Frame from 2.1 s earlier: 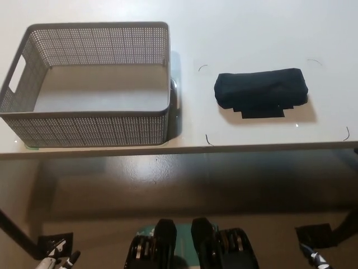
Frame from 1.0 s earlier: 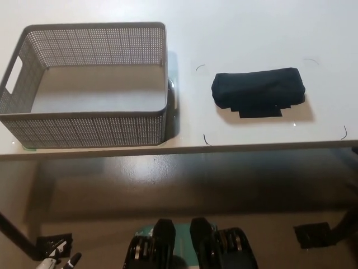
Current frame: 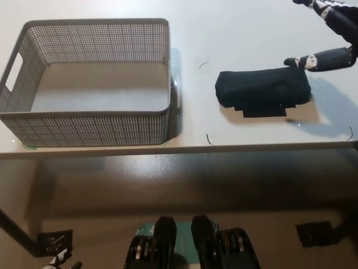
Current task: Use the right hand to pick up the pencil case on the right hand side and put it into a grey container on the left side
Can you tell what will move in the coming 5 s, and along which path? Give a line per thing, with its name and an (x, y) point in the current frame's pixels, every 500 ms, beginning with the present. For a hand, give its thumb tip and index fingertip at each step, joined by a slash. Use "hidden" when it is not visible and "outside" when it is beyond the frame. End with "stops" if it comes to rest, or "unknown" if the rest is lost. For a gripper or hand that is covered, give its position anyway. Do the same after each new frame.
left robot hand: (80, 263)/(66, 250) (80, 267)/(69, 252) (83, 267)/(75, 251) (85, 267)/(78, 250) (87, 268)/(79, 250) (88, 267)/(81, 248) (89, 265)/(82, 245) (89, 263)/(83, 244) (90, 262)/(84, 242) (91, 259)/(86, 239) (92, 251)/(87, 231)
right robot hand: (285, 62)/(293, 1) (272, 55)/(282, 10) (259, 66)/(269, 28) (260, 83)/(270, 48) (270, 94)/(282, 64) (270, 88)/(283, 57) (258, 79)/(271, 46) (244, 82)/(256, 49) (236, 98)/(248, 65) (237, 105)/(246, 74) (245, 99)/(248, 76)

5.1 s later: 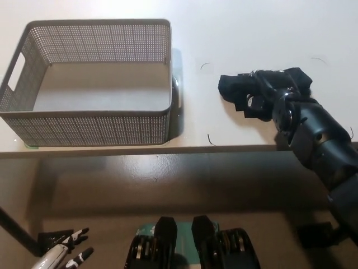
black pencil case: (265, 86) (266, 83) (247, 60) (196, 28) (127, 25) (91, 37) (100, 58) (85, 87) (89, 80) stops
left robot hand: (92, 249)/(88, 229) (92, 247)/(88, 227) (92, 251)/(87, 231) (92, 256)/(87, 238) (94, 262)/(89, 243) (100, 264)/(93, 244) (102, 263)/(95, 243) (103, 264)/(97, 245) (106, 266)/(100, 246) (103, 268)/(98, 257) (101, 268)/(97, 259)
right robot hand: (246, 98)/(249, 77) (248, 86)/(250, 67) (227, 57)/(230, 33) (174, 19)/(179, 1) (102, 16)/(104, 0) (68, 30)/(69, 4) (87, 53)/(85, 13) (91, 80)/(92, 15) (113, 69)/(120, 1) (144, 88)/(166, 16) (207, 138)/(239, 75)

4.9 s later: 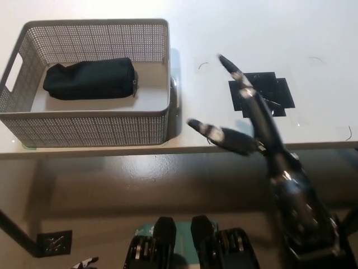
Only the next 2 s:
left robot hand: (102, 268)/(98, 258) (96, 268)/(92, 262) (86, 268)/(80, 257) (72, 255)/(63, 245) (44, 258)/(49, 232)
right robot hand: (188, 122)/(219, 56) (284, 202)/(319, 153) (300, 253)/(329, 222) (297, 257)/(318, 252) (295, 259)/(315, 254)

